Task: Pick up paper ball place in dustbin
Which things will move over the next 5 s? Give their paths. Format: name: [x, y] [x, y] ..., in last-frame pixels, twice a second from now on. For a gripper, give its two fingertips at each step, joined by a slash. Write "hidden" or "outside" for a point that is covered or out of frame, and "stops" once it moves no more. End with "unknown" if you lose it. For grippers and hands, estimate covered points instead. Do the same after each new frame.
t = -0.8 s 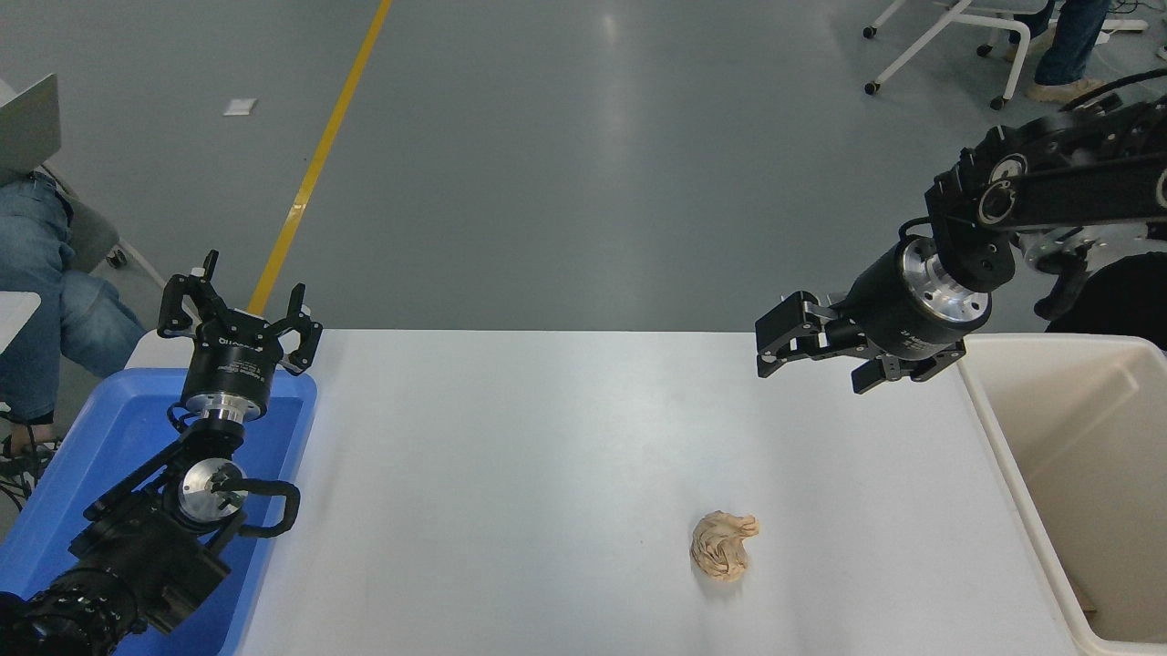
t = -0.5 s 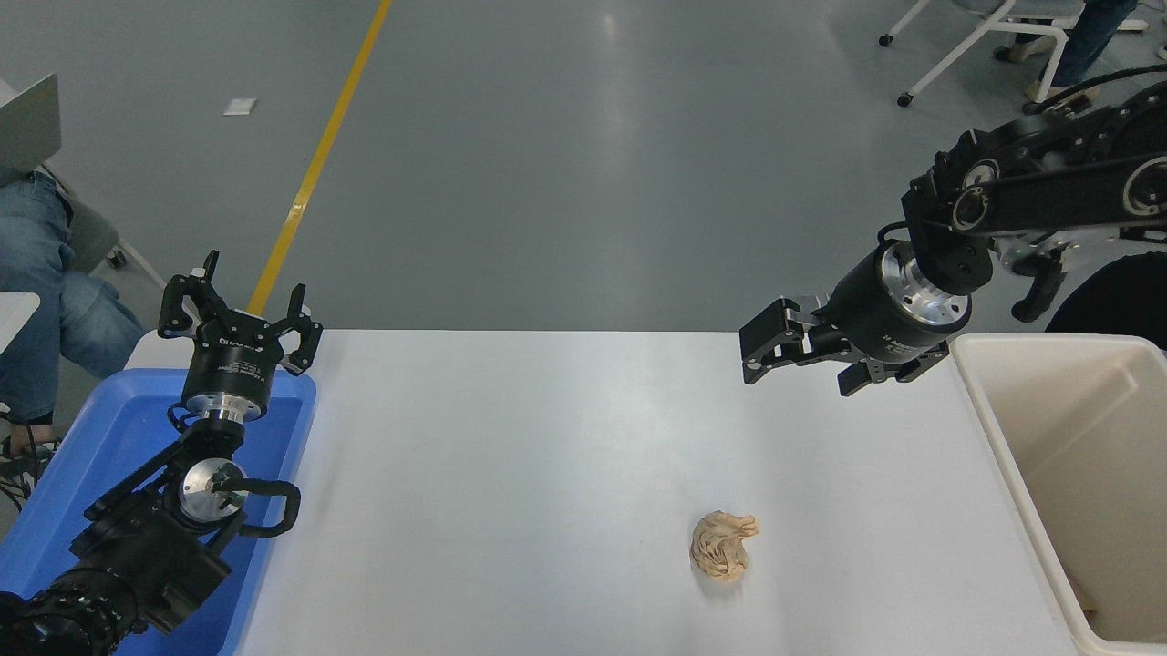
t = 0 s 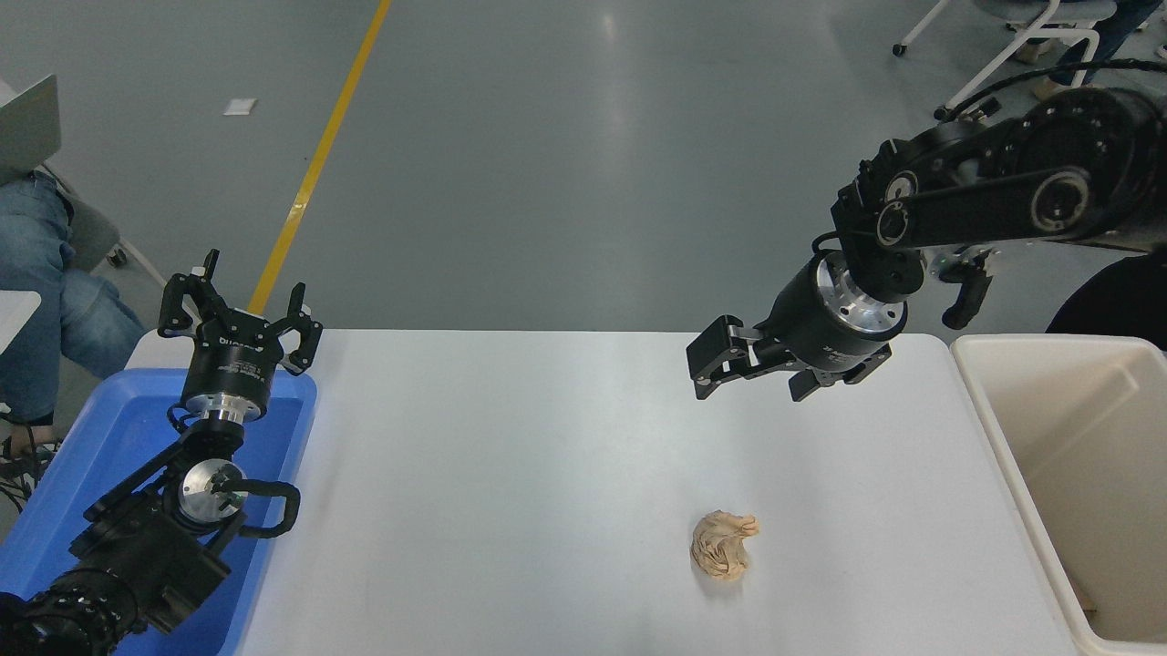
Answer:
crumpled brown paper ball: [724, 545] [724, 545] [724, 545] [724, 545] [724, 545] [724, 545] [719, 554] [731, 536] [739, 410] [777, 284] [881, 224]
robot's right gripper: [706, 384]/[793, 387] [656, 406]/[740, 404] [603, 407]/[682, 413] [594, 409]/[668, 420] [661, 445]/[736, 451] [676, 510]/[751, 517] [699, 538]/[746, 543] [728, 538]/[728, 538] [735, 405]/[735, 405] [771, 260]/[771, 260] [866, 203]/[866, 203]

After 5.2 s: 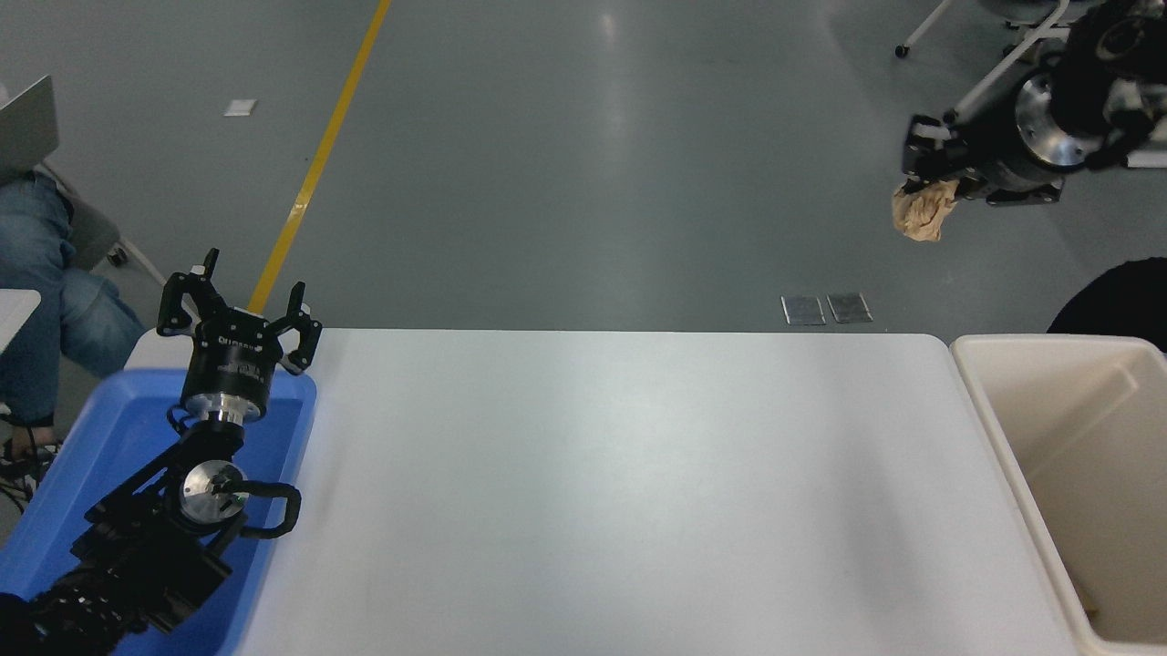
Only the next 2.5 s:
crumpled brown paper ball: [924, 208] [1074, 240] [1151, 405] [1149, 501] hidden hidden
robot's right gripper: [929, 185]/[929, 185] [1104, 228]/[1104, 228] outside outside [1162, 448]/outside [1056, 285]/[1095, 352]

